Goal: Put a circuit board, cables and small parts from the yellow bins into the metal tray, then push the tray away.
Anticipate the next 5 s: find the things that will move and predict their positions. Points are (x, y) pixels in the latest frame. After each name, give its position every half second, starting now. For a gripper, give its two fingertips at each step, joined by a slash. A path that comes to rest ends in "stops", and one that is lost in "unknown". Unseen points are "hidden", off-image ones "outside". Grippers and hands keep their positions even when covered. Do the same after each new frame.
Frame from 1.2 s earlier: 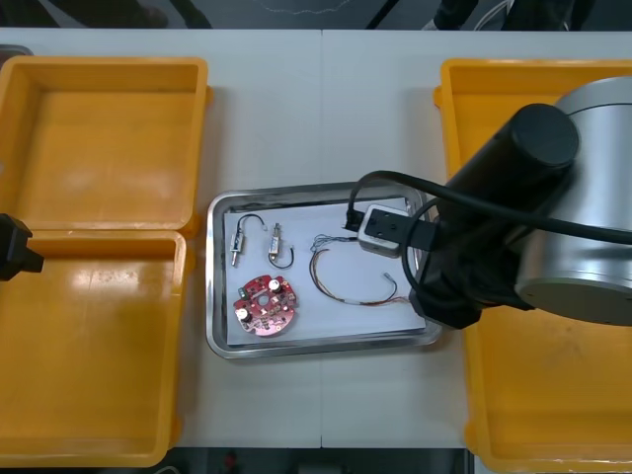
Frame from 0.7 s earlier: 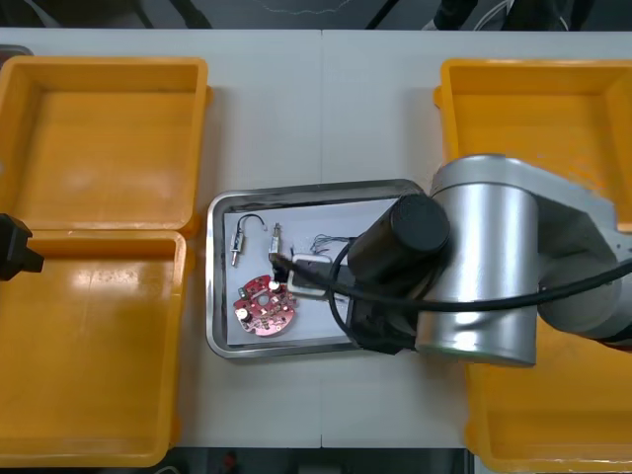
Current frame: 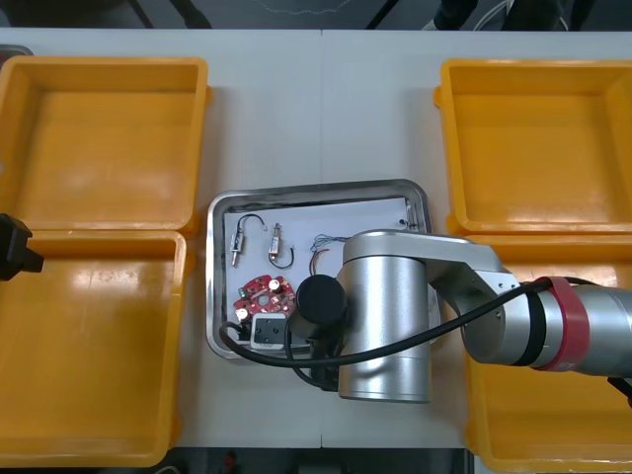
metal tray: (323, 268) (323, 268) (323, 268) (324, 248) (324, 227) (325, 204) (327, 170) (325, 149) (327, 132) (327, 114) (327, 105)
round red circuit board: (266, 305) (266, 305) (266, 305) (267, 284) (268, 264) (270, 239) (273, 201) (270, 182) (275, 164) (275, 144) (275, 136)
small metal part with wire: (242, 238) (242, 238) (242, 238) (245, 220) (248, 201) (251, 180) (258, 145) (253, 128) (257, 112) (260, 92) (260, 84)
small metal part with wire: (278, 247) (278, 247) (278, 247) (280, 228) (282, 209) (284, 188) (289, 154) (284, 135) (287, 118) (290, 100) (291, 91)
blue and black cable: (363, 237) (363, 237) (363, 237) (364, 220) (366, 202) (367, 182) (370, 151) (364, 130) (366, 115) (365, 98) (365, 89)
red, yellow and black cable: (354, 286) (354, 286) (354, 286) (354, 267) (355, 248) (356, 226) (358, 193) (355, 171) (358, 153) (358, 135) (358, 127)
robot's right gripper: (326, 361)/(328, 325) (327, 372)/(327, 337) (325, 368)/(324, 334) (323, 351)/(323, 341) (321, 326)/(321, 317) (326, 280)/(326, 271) (327, 240)/(327, 232) (324, 215)/(324, 208) (326, 195)/(327, 188) (324, 175)/(324, 168) (323, 168)/(323, 162)

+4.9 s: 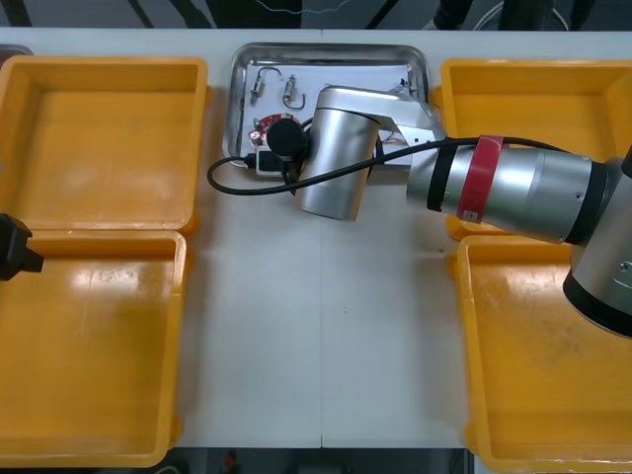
robot's right gripper: (324, 169)/(324, 163) (324, 174)/(325, 145) (318, 170)/(323, 139) (355, 211)/(368, 179) (391, 231)/(416, 206) (457, 266)/(488, 255) (524, 269)/(557, 264) (570, 260)/(606, 263) (593, 266)/(630, 271) stops

